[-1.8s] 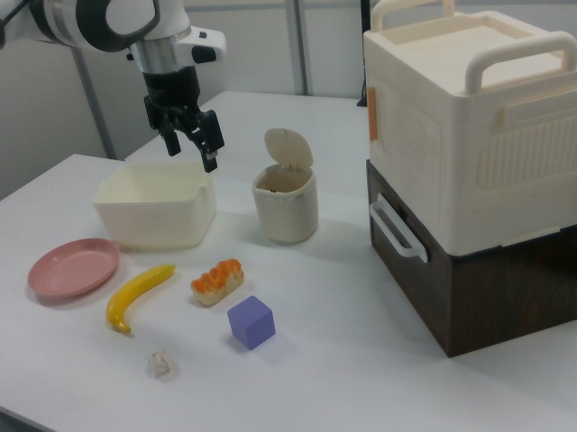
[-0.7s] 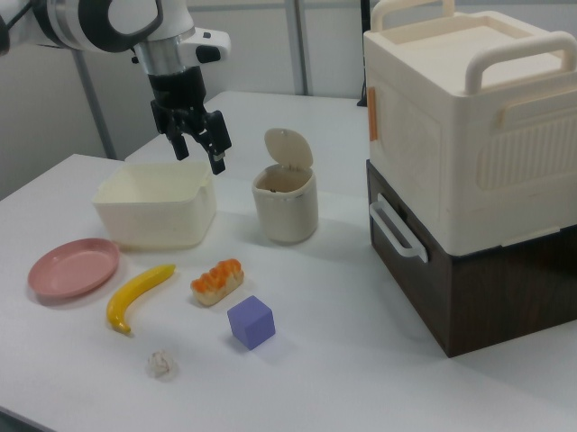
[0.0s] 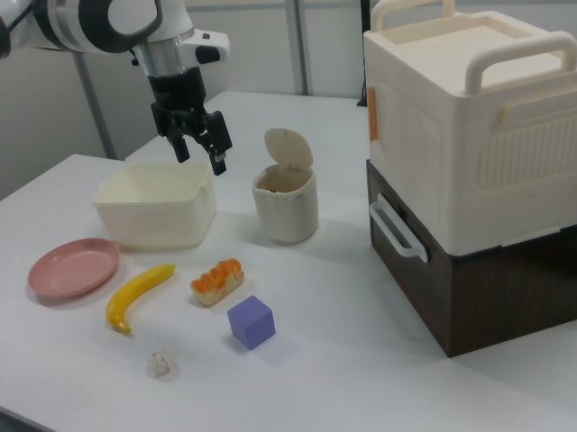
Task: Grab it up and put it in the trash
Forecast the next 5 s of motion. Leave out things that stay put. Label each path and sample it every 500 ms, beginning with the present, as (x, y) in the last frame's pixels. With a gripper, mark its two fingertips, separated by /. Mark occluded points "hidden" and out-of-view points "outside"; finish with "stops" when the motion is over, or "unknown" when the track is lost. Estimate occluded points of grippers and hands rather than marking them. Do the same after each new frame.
gripper: (220, 172)/(187, 161) (223, 175)/(189, 166) (220, 176)/(186, 167) (218, 175)/(184, 167) (208, 178)/(173, 170) (199, 185)/(163, 180) (187, 240)/(147, 248) (187, 287)/(145, 301) (183, 307)/(140, 324) (185, 288)/(137, 307) (182, 308)/(133, 326)

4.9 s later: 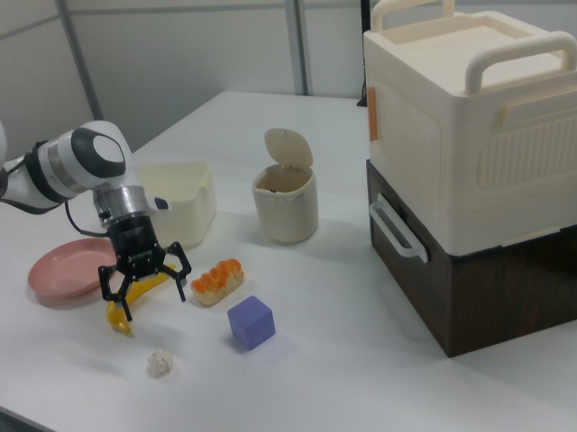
crumpled white paper ball: (160, 363) (160, 363) (160, 363) (160, 363) (178, 323) (207, 262) (237, 200) (260, 177) (280, 176) hidden hidden
gripper: (183, 300)/(135, 318) (180, 324)/(132, 343) (178, 349)/(138, 367) (166, 355)/(159, 358) (171, 335)/(165, 338) (192, 237)/(186, 238) (230, 195)/(226, 195) (275, 163)/(271, 163) (292, 181)/(288, 180) (284, 173)/(280, 172) (295, 171)/(267, 165)

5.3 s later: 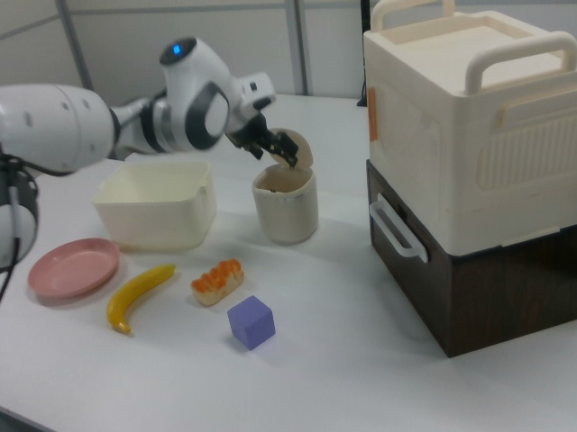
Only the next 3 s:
gripper: (294, 163)/(262, 157) (235, 151)/(203, 145) (189, 133)/(159, 120) (184, 160)/(154, 145) (185, 161)/(158, 145) (185, 161)/(157, 145) (190, 164)/(165, 146)

